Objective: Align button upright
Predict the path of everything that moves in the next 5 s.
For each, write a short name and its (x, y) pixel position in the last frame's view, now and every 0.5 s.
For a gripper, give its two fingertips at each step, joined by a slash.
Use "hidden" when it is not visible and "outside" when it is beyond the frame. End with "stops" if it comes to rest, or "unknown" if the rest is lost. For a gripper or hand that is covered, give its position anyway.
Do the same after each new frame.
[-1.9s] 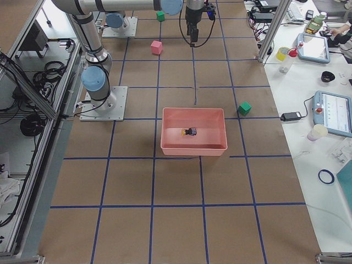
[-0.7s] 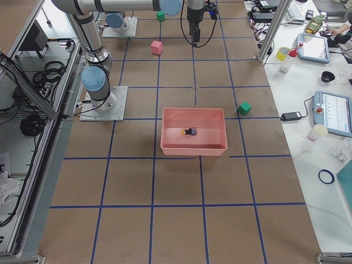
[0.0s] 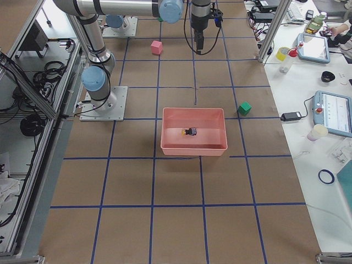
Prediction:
yellow-capped black push button: (189, 132) (189, 132) (189, 132) (189, 132) (189, 132) (189, 132) (189, 132) (191, 133) (192, 133) (194, 132) (198, 123)
robot's right gripper: (197, 42)/(198, 53) (203, 66)/(203, 79) (202, 88)/(201, 102) (192, 107)/(192, 121) (189, 116)/(188, 130) (188, 121)/(187, 134) (188, 125)/(187, 139) (188, 128)/(187, 141) (187, 133)/(187, 140) (190, 131)/(190, 138) (192, 123)/(191, 129)

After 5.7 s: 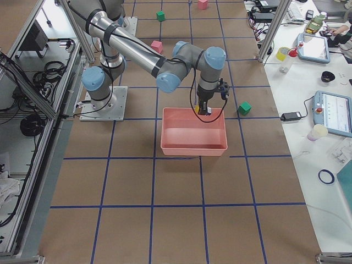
yellow-capped black push button: (203, 110) (212, 93) (214, 78) (215, 63) (214, 54) (212, 54) (209, 54) (207, 55) stops
robot's left gripper: outside outside outside outside outside outside outside outside outside outside (192, 3)/(194, 9)
robot's right gripper: (199, 110)/(200, 116) (209, 93)/(210, 98) (215, 78)/(217, 82) (213, 62)/(215, 67) (210, 52)/(212, 56) (208, 53)/(209, 57) (206, 54)/(207, 58) (205, 54)/(206, 59) (205, 47)/(206, 57) (204, 39)/(206, 49) (204, 44)/(206, 54)

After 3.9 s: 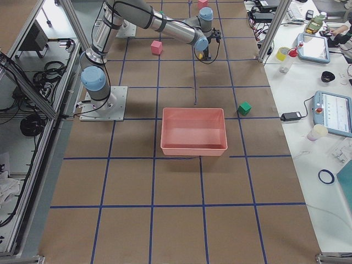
robot's left gripper: outside outside outside/(193, 5) (192, 16)/(194, 22) (192, 29)/(194, 35) (193, 42)/(195, 50) (196, 51)/(198, 59) (199, 54)/(200, 62) (200, 53)/(201, 61) stops
robot's right gripper: (205, 49)/(206, 59) (204, 40)/(205, 50) (205, 43)/(208, 53) (201, 43)/(202, 53) (197, 39)/(198, 49) (198, 36)/(198, 47) stops

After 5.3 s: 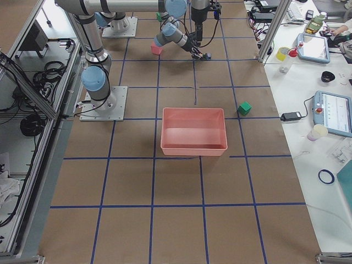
yellow-capped black push button: (205, 57) (207, 51) (202, 50) (195, 48) (190, 48) (191, 50) (192, 52) (192, 54) stops
robot's left gripper: (202, 55)/(203, 58) (204, 51)/(205, 54) (200, 46)/(201, 50) (192, 43)/(193, 46) (187, 47)/(190, 50) (190, 49)/(194, 51) (190, 50)/(194, 53) (190, 52)/(194, 54) (189, 51)/(195, 54) (190, 41)/(199, 46) (185, 15)/(189, 21)

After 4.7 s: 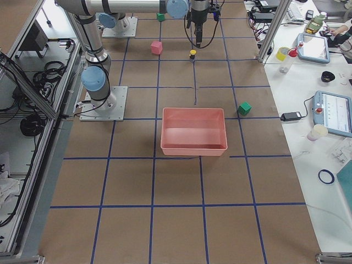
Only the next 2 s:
robot's left gripper: (189, 32)/(197, 37) (183, 5)/(184, 11) outside outside outside

